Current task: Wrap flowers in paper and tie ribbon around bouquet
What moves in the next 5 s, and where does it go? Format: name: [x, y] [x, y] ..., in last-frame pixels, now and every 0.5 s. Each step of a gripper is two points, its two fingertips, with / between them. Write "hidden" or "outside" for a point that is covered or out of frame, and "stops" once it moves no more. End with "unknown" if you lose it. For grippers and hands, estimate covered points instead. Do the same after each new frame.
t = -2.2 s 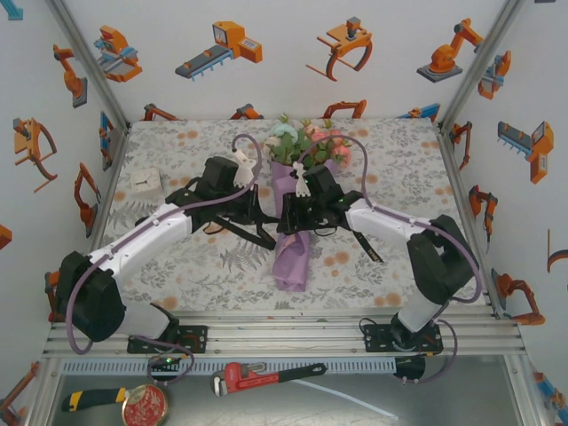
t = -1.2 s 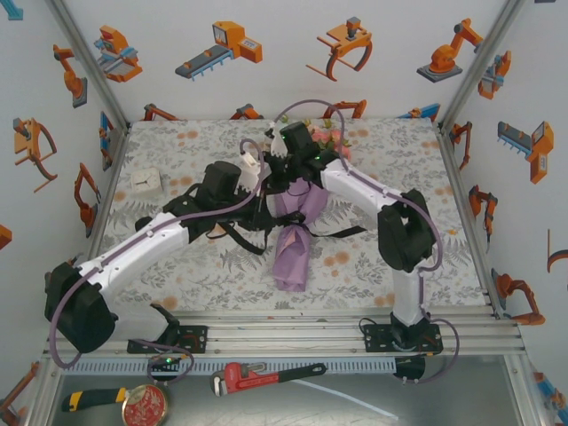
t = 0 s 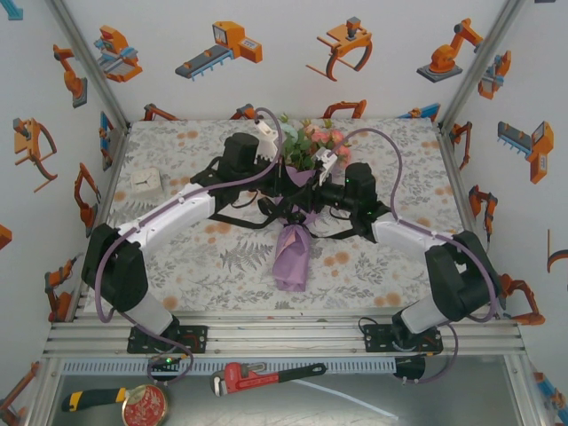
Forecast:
robot's left gripper: [295, 172]/[296, 172] [255, 156]/[267, 154] [249, 186]/[261, 185] [260, 193]/[272, 194] [270, 188]/[279, 190] [264, 187]/[264, 187] [256, 202]/[261, 197] [254, 204]/[260, 197] [259, 200]/[262, 197] [253, 197]/[253, 197] [249, 197]/[249, 197]
robot's right gripper: [289, 186]/[294, 181] [292, 187]/[292, 187] [293, 193]/[293, 193] [292, 191]/[292, 191] [291, 189]/[291, 189] [292, 189]/[292, 189] [293, 190]/[293, 190] [294, 191]/[294, 191] [294, 192]/[294, 192] [296, 188]/[296, 188] [290, 169]/[290, 169]

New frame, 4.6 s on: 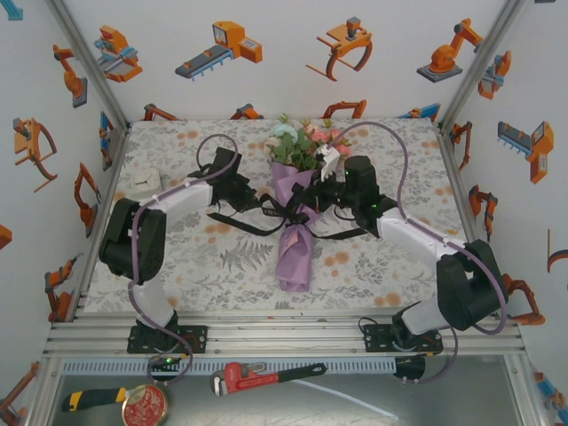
bouquet wrapped in purple paper: [300, 192] [300, 192] [300, 192] [300, 192] [300, 192] [300, 192] [304, 191] [310, 189] stops
black ribbon: [288, 218] [285, 217] [287, 219] [290, 221] [290, 223] [289, 224] [293, 222] [299, 221] stops
robot's left gripper: [250, 195]/[250, 195] [252, 198]/[252, 198] [280, 191]/[280, 191] [296, 191]/[296, 191] [288, 199]/[288, 199] [281, 202]/[281, 202] [278, 201]/[278, 201] stops
robot's right gripper: [297, 184]/[297, 184] [282, 169]/[282, 169] [271, 177]/[280, 175] [296, 173]/[305, 173] [297, 204]/[304, 202] [291, 208]/[296, 205] [295, 198]/[295, 198] [312, 196]/[316, 195] [301, 189]/[305, 184] [290, 211]/[294, 205] [294, 205]/[298, 199]

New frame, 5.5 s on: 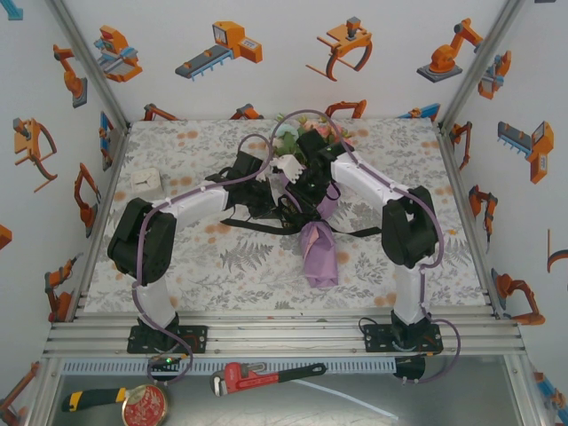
black ribbon: [300, 220] [301, 220] [301, 220] [299, 218] [297, 214] [296, 211] [296, 208] [296, 206] [299, 210] stops
robot's left gripper: [277, 203]/[277, 203] [277, 203]/[277, 203] [277, 202]/[277, 202] [276, 205]/[276, 205] [273, 195]/[273, 195] [299, 189]/[299, 189] [293, 182]/[293, 182] [299, 182]/[299, 182] [303, 187]/[303, 187] [300, 197]/[300, 197] [302, 207]/[302, 207]
robot's right gripper: [294, 204]/[297, 199] [298, 207]/[301, 203] [297, 208]/[297, 208] [297, 192]/[297, 192] [296, 188]/[296, 188] [295, 179]/[295, 179] [294, 184]/[294, 184] [305, 177]/[308, 178] [317, 190]/[320, 191] stops

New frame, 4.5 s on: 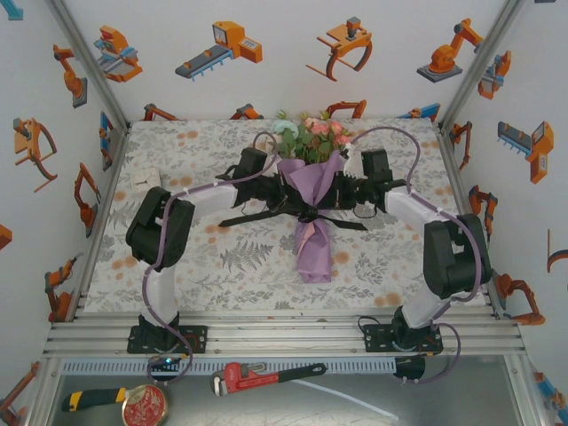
robot's left gripper: [300, 196]/[300, 196] [301, 207]/[301, 207] [307, 206]/[307, 206] [303, 201]/[303, 201] [302, 191]/[302, 191] [304, 185]/[304, 185] [302, 185]/[302, 185] [298, 183]/[298, 183] [297, 187]/[297, 187] [293, 189]/[296, 186] [281, 186]/[286, 183]
robot's right gripper: [320, 192]/[321, 192] [319, 192]/[320, 192] [318, 190]/[320, 190] [314, 188]/[316, 188] [312, 187]/[314, 188] [315, 188]/[317, 189] [313, 188]/[315, 188] [304, 189]/[307, 191] [304, 187]/[309, 189] [309, 185]/[311, 185] [304, 187]/[310, 188]

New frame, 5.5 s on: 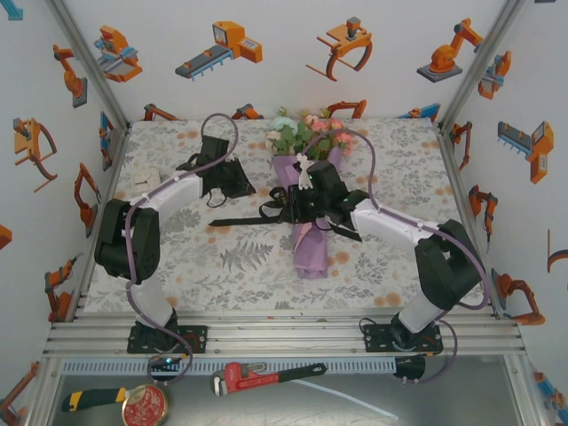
robot's left gripper: [245, 180]/[250, 178] [262, 189]/[269, 189] [268, 197]/[268, 197] [273, 194]/[273, 194] [273, 194]/[273, 194] [272, 193]/[272, 193] [270, 190]/[270, 190] [269, 189]/[269, 189] [269, 189]/[269, 189] [268, 187]/[272, 181] [260, 178]/[265, 175]
robot's right gripper: [281, 204]/[289, 203] [286, 201]/[295, 200] [287, 202]/[296, 200] [270, 195]/[281, 190] [268, 197]/[272, 195] [274, 202]/[281, 199] [270, 198]/[279, 195] [269, 200]/[278, 197] [273, 198]/[273, 198] [295, 199]/[295, 199] [293, 202]/[300, 200]

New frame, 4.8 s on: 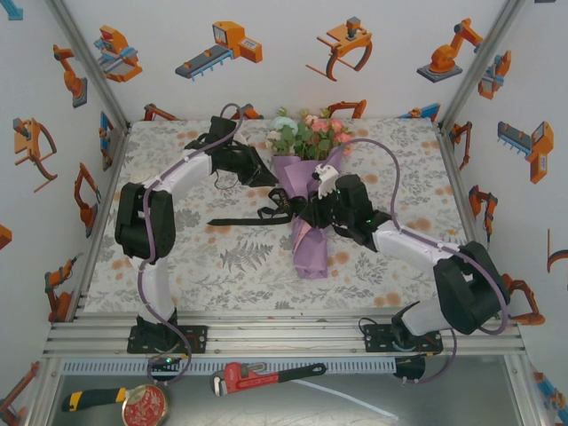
robot's left gripper: [269, 174]/[272, 170] [255, 190]/[263, 190] [255, 203]/[263, 199] [252, 199]/[260, 195] [252, 201]/[259, 196] [253, 200]/[261, 195] [250, 196]/[258, 191] [259, 197]/[261, 197] [267, 195]/[268, 194] [292, 188]/[292, 188] [283, 195]/[283, 195]
robot's right gripper: [299, 203]/[305, 200] [306, 191]/[316, 190] [290, 182]/[298, 176] [289, 193]/[294, 188] [290, 187]/[290, 187] [293, 178]/[293, 178] stops

